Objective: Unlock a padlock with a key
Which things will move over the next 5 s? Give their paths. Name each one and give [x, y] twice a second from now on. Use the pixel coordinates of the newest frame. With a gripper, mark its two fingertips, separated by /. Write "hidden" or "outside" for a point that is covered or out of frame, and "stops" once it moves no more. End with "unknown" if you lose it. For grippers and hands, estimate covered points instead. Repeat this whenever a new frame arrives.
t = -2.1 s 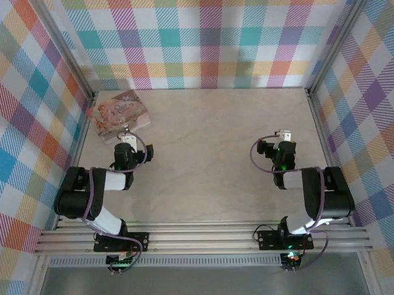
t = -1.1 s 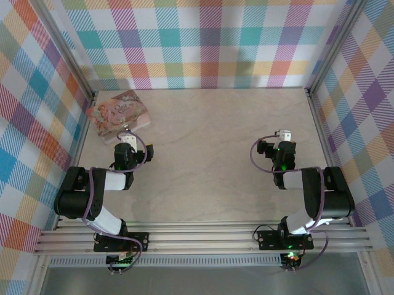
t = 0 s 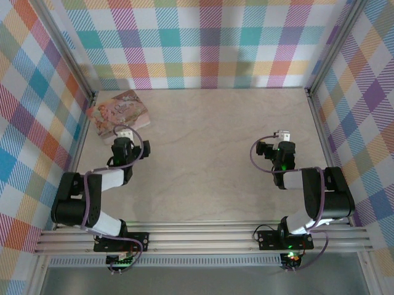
pink illustrated tin box: [119, 116] [119, 116] [119, 115] [125, 116] [142, 118] [166, 121] [190, 125] [205, 127] [205, 128] [205, 130] [212, 127]
small blue padlock: [128, 128] [128, 128] [128, 128] [134, 128] [153, 129] [177, 134] [201, 140] [214, 143] [211, 146] [207, 148] [212, 146]
robot's left gripper: [122, 142]/[143, 141] [98, 131]/[119, 122] [105, 121]/[118, 115] [118, 117]/[127, 115] [141, 116]/[150, 116] [172, 114]/[181, 115] [199, 121]/[208, 125] [203, 130]/[211, 135] [185, 129]/[196, 135] [167, 135]/[180, 134] [184, 132]/[192, 129]
robot's right gripper: [265, 139]/[286, 141] [262, 132]/[283, 134] [245, 125]/[261, 129] [216, 128]/[232, 129] [216, 129]/[233, 130] [222, 131]/[239, 131] [233, 132]/[251, 133] [234, 135]/[252, 139] [228, 135]/[244, 140] [224, 131]/[239, 135] [230, 131]/[241, 134]

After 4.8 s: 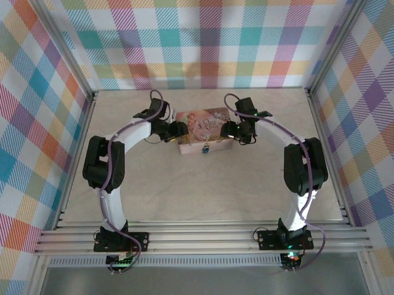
pink illustrated tin box: [204, 130] [222, 123] [235, 121] [239, 122] stops
small blue padlock: [206, 149] [221, 142] [234, 139] [238, 139] [238, 140] [238, 140] [238, 140] [238, 140] hidden hidden hidden
small silver keys on a ring: [286, 173] [286, 173] [286, 173] [286, 173] [286, 173] [286, 173] [286, 173] [286, 173] hidden hidden [205, 147]
robot's left gripper: [179, 135]/[188, 133] [198, 123]/[207, 120] [211, 122]/[220, 119] [210, 125]/[221, 121] [188, 135]/[200, 132] [180, 147]/[192, 145] [180, 147]/[192, 145] [180, 147]/[192, 145] [179, 148]/[191, 146] [176, 150]/[188, 148] [185, 136]/[192, 139]
robot's right gripper: [226, 133]/[239, 136] [243, 127]/[253, 130] [256, 126]/[266, 131] [261, 121]/[275, 126] [284, 149]/[297, 158] [287, 162]/[297, 171] [285, 167]/[293, 175] [286, 170]/[291, 174] [278, 169]/[279, 170] [234, 168]/[235, 168] [213, 150]/[213, 150]

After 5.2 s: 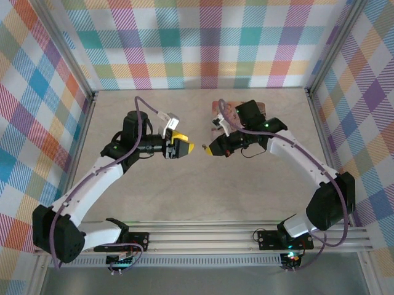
small silver keys on a ring: [205, 147] [201, 159] [203, 158] [205, 157] [206, 149] [207, 142] [205, 143] [206, 143] [210, 153] [212, 171] [208, 169]
robot's left gripper: [188, 137]/[194, 145] [196, 149]/[199, 158] [201, 154]/[203, 161] [205, 158]/[205, 158] [204, 146]/[204, 146] [204, 139]/[205, 139] [204, 138]/[204, 138] [191, 136]/[199, 140] [179, 137]/[189, 146] [183, 147]/[191, 155] [195, 154]/[200, 161]
robot's right gripper: [207, 149]/[207, 149] [205, 159]/[206, 159] [206, 161]/[206, 160] [206, 164]/[210, 155] [216, 141]/[221, 139] [211, 139]/[214, 139] [208, 138]/[208, 138] [210, 137]/[210, 137] [210, 156]/[210, 156] [216, 164]/[216, 163] [207, 165]/[207, 165]

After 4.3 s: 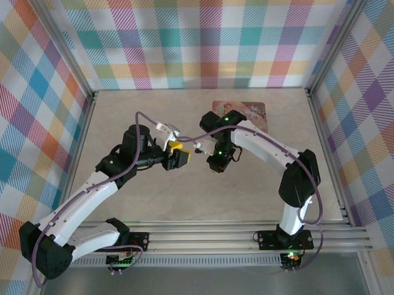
small silver keys on a ring: [213, 171] [209, 170] [206, 168] [204, 167] [204, 167] [204, 167] [204, 167] [205, 165] [207, 161] [209, 156] [210, 150]
robot's left gripper: [182, 144]/[190, 152] [189, 149]/[195, 157] [199, 157]/[203, 163] [201, 159]/[204, 165] [202, 162]/[204, 166] [204, 165]/[204, 165] [195, 157]/[199, 160] [202, 161]/[205, 168] [206, 167]/[206, 167] [209, 154]/[209, 154] [211, 145]/[211, 145]
robot's right gripper: [216, 168]/[217, 167] [211, 164]/[211, 164] [206, 164]/[206, 164] [207, 165]/[207, 164] [207, 166]/[207, 165] [208, 165]/[209, 165] [209, 163]/[209, 163] [209, 163]/[209, 163] [209, 163]/[209, 162] [214, 141]/[222, 139] [212, 137]/[214, 138]

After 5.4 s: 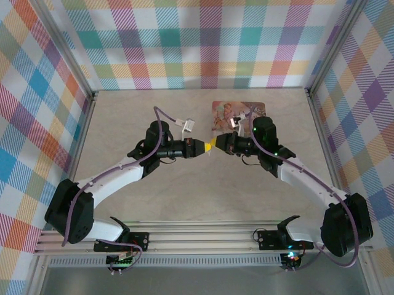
pink illustrated tin box: [239, 122] [239, 122] [239, 122] [239, 122] [239, 122] [239, 122] [239, 122] [239, 122] [239, 122] [233, 125] [223, 131]
small blue padlock: hidden hidden hidden hidden hidden hidden hidden [238, 140] [238, 140] [232, 143] [222, 149]
small silver keys on a ring: [209, 149] [209, 145] [211, 146] [210, 145] [210, 145] [208, 145] [205, 146] [201, 149] [199, 153] [197, 156] [195, 159]
robot's left gripper: [210, 146]/[210, 146] [205, 144]/[209, 146] [201, 142]/[205, 146] [206, 141]/[208, 144] [207, 141]/[209, 143] [210, 143]/[210, 145] [207, 145]/[207, 145] [198, 151]/[198, 151] [195, 154]/[195, 154] [195, 156]/[195, 156] [195, 160]/[195, 160]
robot's right gripper: [212, 139]/[212, 139] [212, 135]/[212, 135] [214, 136]/[214, 136] [213, 136]/[213, 136] [213, 136]/[213, 136] [213, 136]/[213, 136] [212, 137]/[214, 135] [219, 120]/[227, 119] [222, 119]/[231, 118] [216, 128]/[223, 128] [204, 142]/[210, 142]

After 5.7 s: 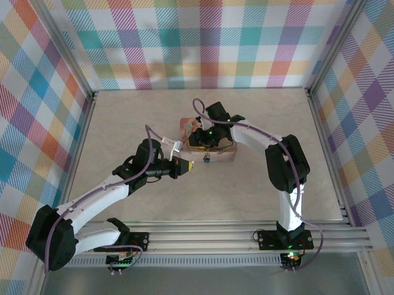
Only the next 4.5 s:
pink illustrated tin box: [209, 139] [209, 139] [209, 139] [209, 139] [208, 137] [208, 136] [209, 135] [208, 137] [204, 140] [201, 140]
small silver keys on a ring: [193, 163] [189, 169] [187, 171] [185, 172] [183, 174] [182, 176] [181, 176] [186, 170] [191, 166] [195, 162]
robot's left gripper: [191, 162]/[191, 162] [187, 169]/[187, 169] [185, 171]/[185, 171] [183, 172]/[183, 172] [182, 173]/[182, 173] [180, 175]/[180, 175] [179, 174]/[179, 174] [184, 171]/[184, 171] [190, 168]/[190, 168] [193, 165]/[193, 165]
robot's right gripper: [189, 143]/[195, 143] [203, 145]/[212, 144] [204, 160]/[215, 160] [204, 156]/[215, 156] [204, 154]/[213, 155] [205, 153]/[213, 153] [206, 152]/[210, 152] [207, 154]/[210, 154] [203, 154]/[206, 154] [205, 150]/[207, 151]

